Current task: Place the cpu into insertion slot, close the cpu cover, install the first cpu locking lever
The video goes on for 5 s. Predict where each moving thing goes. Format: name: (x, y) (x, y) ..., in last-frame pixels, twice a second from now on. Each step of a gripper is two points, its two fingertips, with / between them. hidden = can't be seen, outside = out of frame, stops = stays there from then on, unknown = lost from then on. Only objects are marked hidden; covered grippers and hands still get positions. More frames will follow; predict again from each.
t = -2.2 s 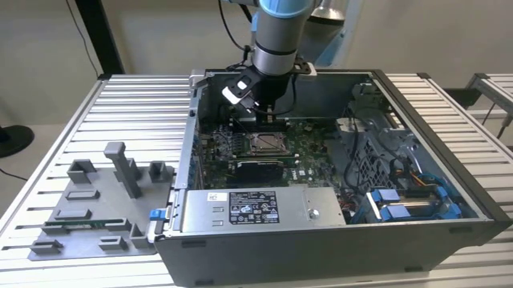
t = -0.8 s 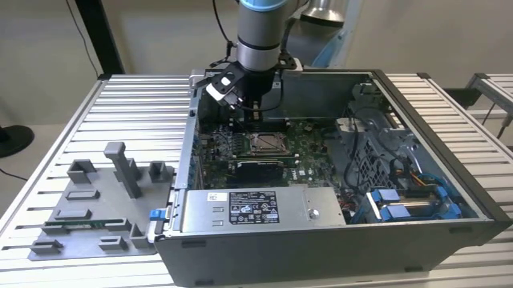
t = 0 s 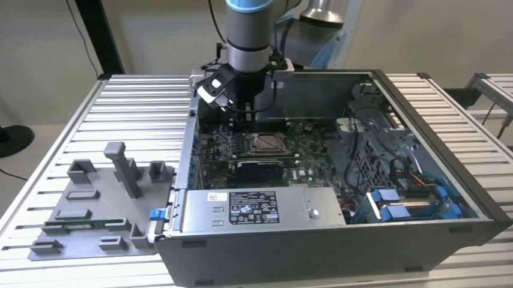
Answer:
gripper: (243, 129)/(243, 129) (240, 129)/(240, 129) (238, 127)/(238, 127) (234, 128)/(234, 128) (233, 129)/(233, 129) (233, 129)/(233, 129) (233, 129)/(233, 129) (232, 128)/(232, 128) (230, 124)/(230, 124) (226, 123)/(226, 123) (226, 122)/(226, 122)

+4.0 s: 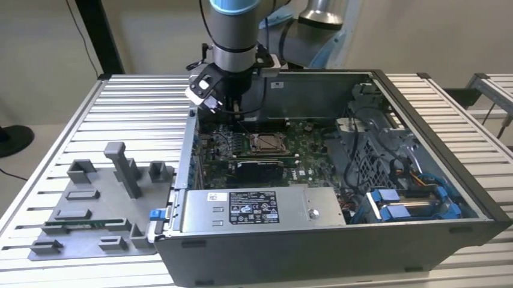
gripper: (230, 124)/(230, 124) (226, 123)/(226, 123) (226, 122)/(226, 122) (226, 121)/(226, 121) (226, 121)/(226, 121) (228, 121)/(228, 121) (229, 119)/(229, 119) (231, 119)/(231, 119) (235, 119)/(235, 119) (240, 119)/(240, 119) (244, 119)/(244, 119)

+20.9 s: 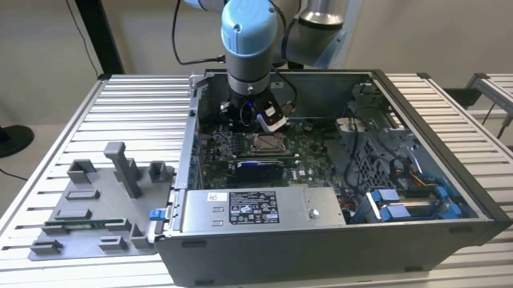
gripper: (249, 125)/(249, 125) (249, 126)/(249, 126) (250, 127)/(250, 127) (251, 128)/(251, 128) (251, 128)/(251, 128) (252, 129)/(252, 129) (253, 129)/(253, 129) (255, 130)/(255, 130) stops

